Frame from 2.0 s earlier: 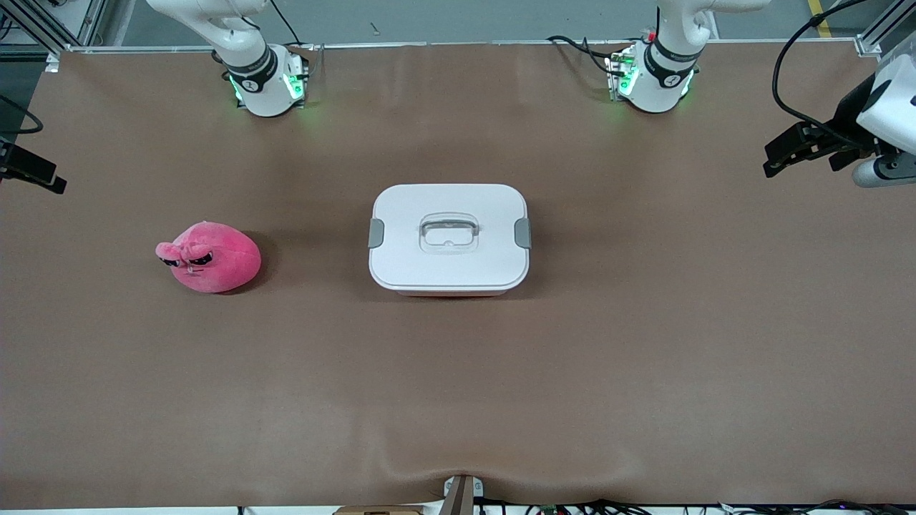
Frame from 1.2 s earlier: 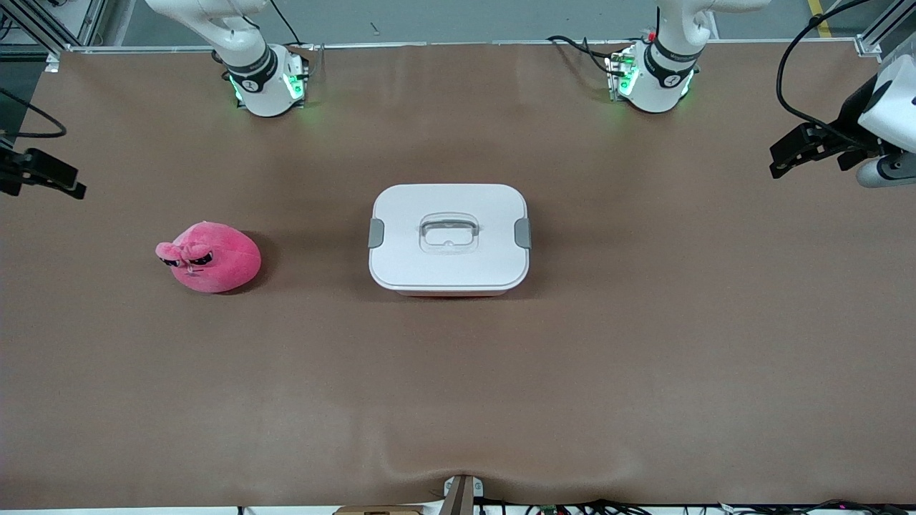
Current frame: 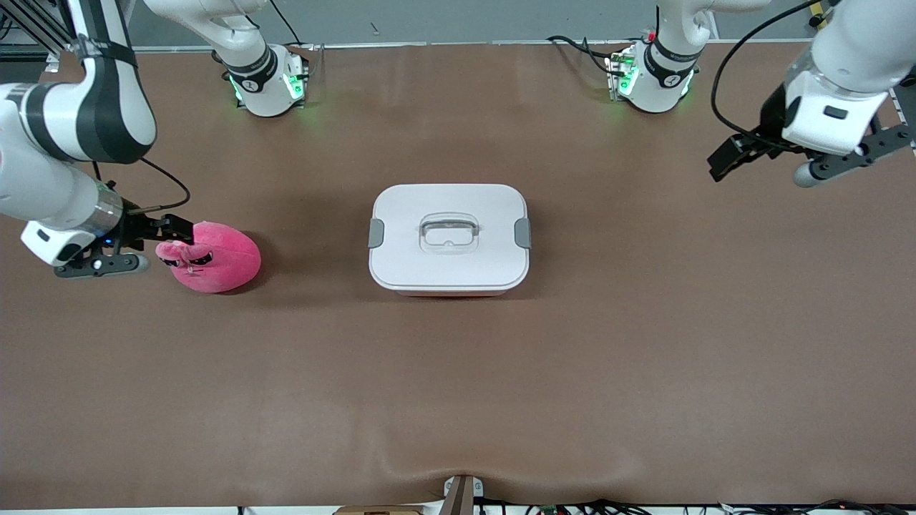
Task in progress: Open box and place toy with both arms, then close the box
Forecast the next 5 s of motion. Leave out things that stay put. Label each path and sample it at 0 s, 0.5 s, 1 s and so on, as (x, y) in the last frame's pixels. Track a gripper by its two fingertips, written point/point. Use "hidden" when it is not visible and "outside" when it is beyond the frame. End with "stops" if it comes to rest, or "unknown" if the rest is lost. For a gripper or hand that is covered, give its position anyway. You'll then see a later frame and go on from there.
pink plush toy: (212, 257) (212, 257) (212, 257) (213, 257) (214, 260) (213, 266) (197, 254) (205, 246) (223, 237) (224, 231) (219, 229)
robot's left gripper: (716, 177)/(766, 156) (657, 169)/(699, 140) (589, 170)/(621, 137) (521, 185)/(543, 149) (486, 210)/(497, 174) (463, 228)/(466, 200) (450, 235)/(452, 212) (449, 239)/(451, 217) (449, 237)/(450, 220) (447, 231)/(447, 223) (447, 228)/(447, 226)
robot's right gripper: (144, 245)/(190, 239) (170, 244)/(204, 238) (179, 251)/(208, 246) (189, 251)/(200, 249) (191, 250)/(193, 250) (175, 247)/(176, 246) (160, 238)/(162, 238) (162, 227)/(164, 227) (186, 218)/(188, 217) (180, 206)/(182, 205) (180, 204)/(182, 204)

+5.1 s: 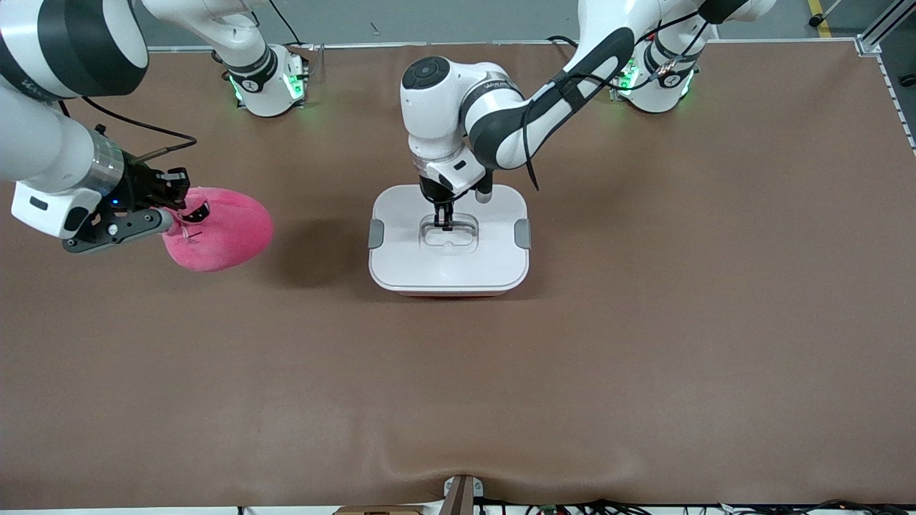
pink plush toy: (218, 229) (228, 227) (227, 229) (266, 225) (310, 218) (350, 212) (368, 220) (381, 225) (393, 220) (402, 217) (404, 222)
white box lid with grey handle: (449, 237) (448, 237) (444, 234) (480, 230) (531, 235) (585, 242) (645, 254) (693, 266) (715, 274) (723, 277) (727, 278)
robot's left gripper: (446, 228)/(447, 226) (445, 228)/(445, 226) (442, 222)/(442, 219) (475, 218)/(475, 215) (542, 229)/(542, 226) (592, 238)/(593, 234) (660, 250)/(661, 247) (706, 265)/(708, 262) (726, 275)/(729, 273) (730, 277)/(732, 274) (737, 280)/(739, 277)
robot's right gripper: (181, 204)/(182, 203) (183, 204)/(184, 203) (187, 203)/(189, 203) (228, 197)/(229, 196) (287, 186)/(288, 185) (334, 174)/(335, 172) (360, 173)/(360, 171) (374, 188)/(374, 186) (382, 187)/(382, 185) (394, 180)/(394, 179) (400, 189)/(400, 188)

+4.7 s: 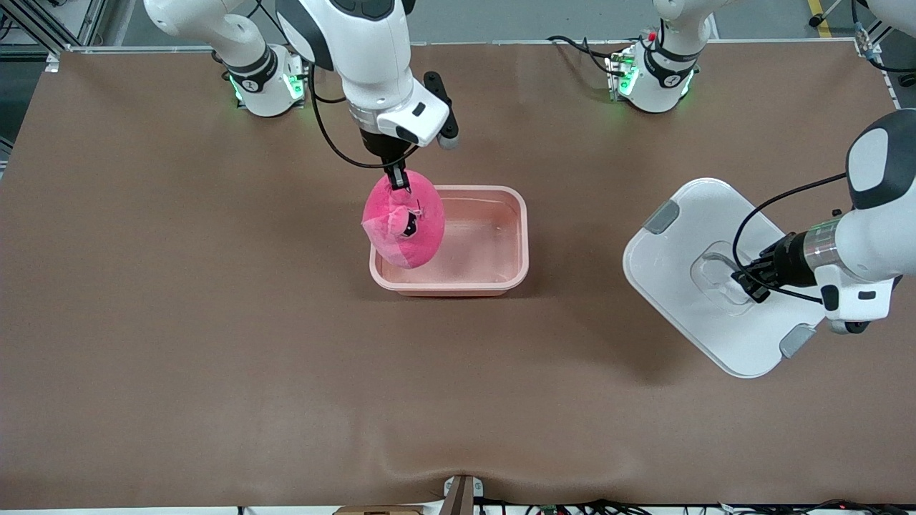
pink plush toy: (404, 219) (405, 225) (402, 231) (458, 241) (468, 245) (468, 245) (468, 245) (468, 245) hidden hidden hidden
white box lid with grey handle: (727, 278) (727, 279) (728, 279) (728, 279) (719, 279) (672, 271) (614, 259) (552, 243) (503, 234) (468, 233) (450, 234)
robot's left gripper: (737, 279)/(739, 276) (736, 280)/(739, 277) (738, 280)/(740, 278) (737, 280)/(739, 278) (730, 280)/(732, 277) (678, 272)/(680, 269) (618, 260)/(620, 257) (553, 240)/(554, 237) (505, 228)/(505, 225) (469, 224)/(469, 221) (449, 224)/(449, 221)
robot's right gripper: (397, 185)/(397, 183) (398, 192)/(398, 190) (394, 195)/(394, 194) (394, 209)/(388, 184) (357, 235)/(354, 190) (297, 219)/(324, 178) (189, 243)/(235, 209) (106, 216)/(165, 197) (39, 207)/(98, 199) outside/(55, 199) (21, 197)/(76, 202)

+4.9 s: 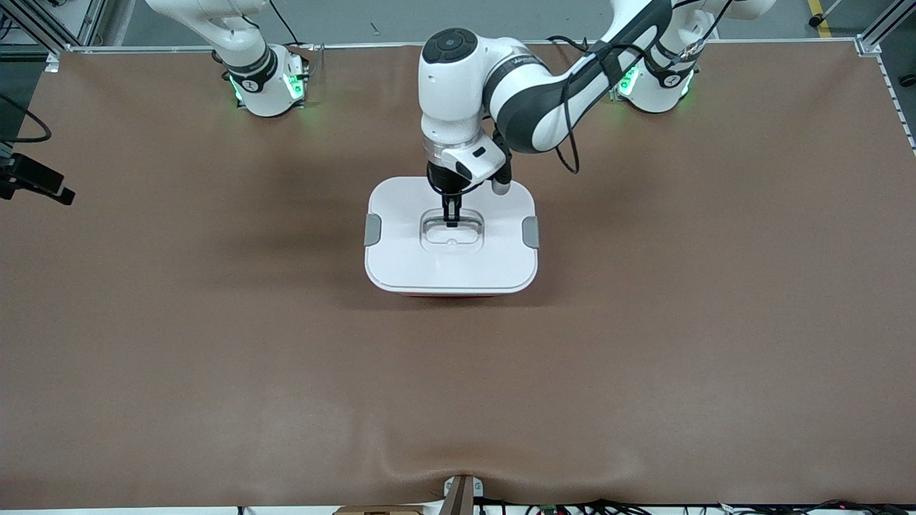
robot's right gripper: (17, 196)/(72, 201) (27, 201)/(84, 203) (42, 202)/(98, 203) (44, 202)/(102, 203) (51, 203)/(109, 203) (50, 204)/(108, 204) (49, 206)/(107, 206) (49, 208)/(107, 207) (54, 213)/(112, 212) (50, 212)/(108, 212) (35, 211)/(95, 211)

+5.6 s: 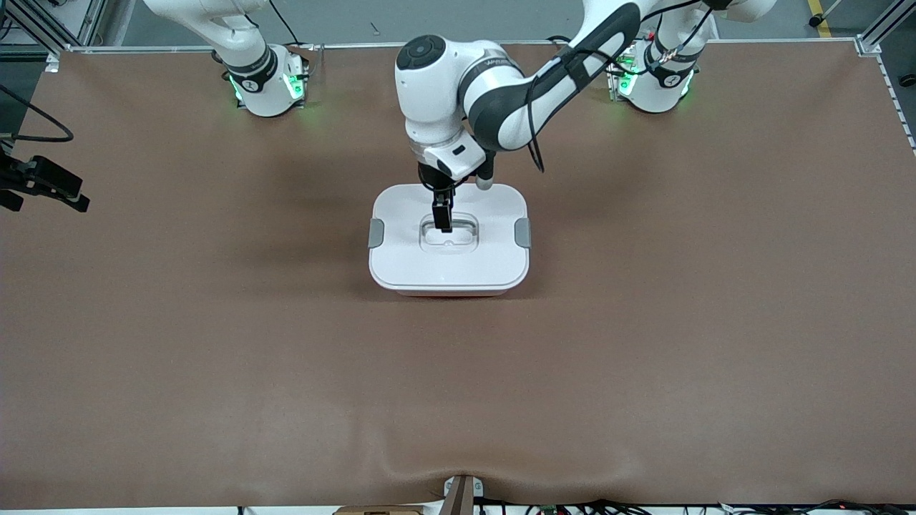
robot's left gripper: (446, 231)/(449, 196) (472, 226)/(473, 188) (527, 251)/(532, 207) (575, 278)/(590, 234) (624, 297)/(649, 257) (678, 309)/(713, 275) (722, 296)/(769, 273) (769, 261)/(827, 250) (778, 211)/(840, 203) (783, 169)/(846, 165) (778, 161)/(843, 161)

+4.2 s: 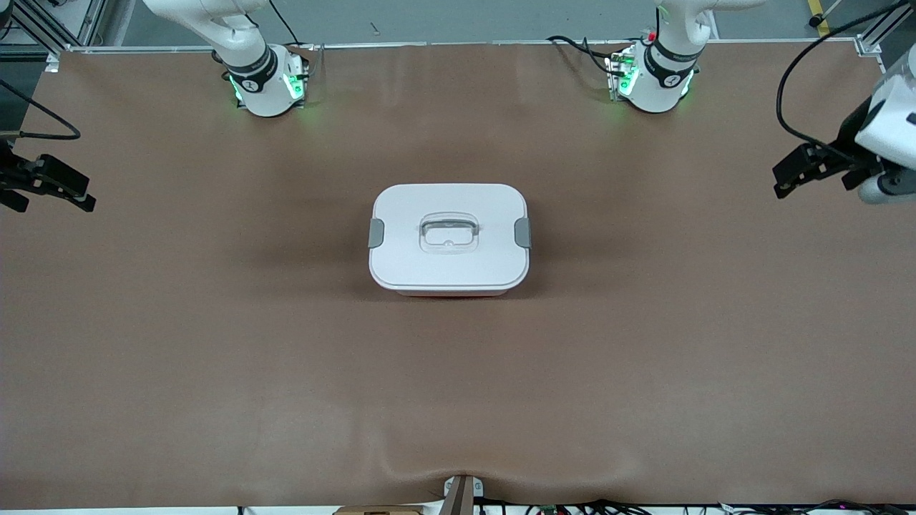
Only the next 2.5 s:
robot's left gripper: (779, 195)/(841, 187) (783, 165)/(847, 164) (777, 161)/(842, 161) stops

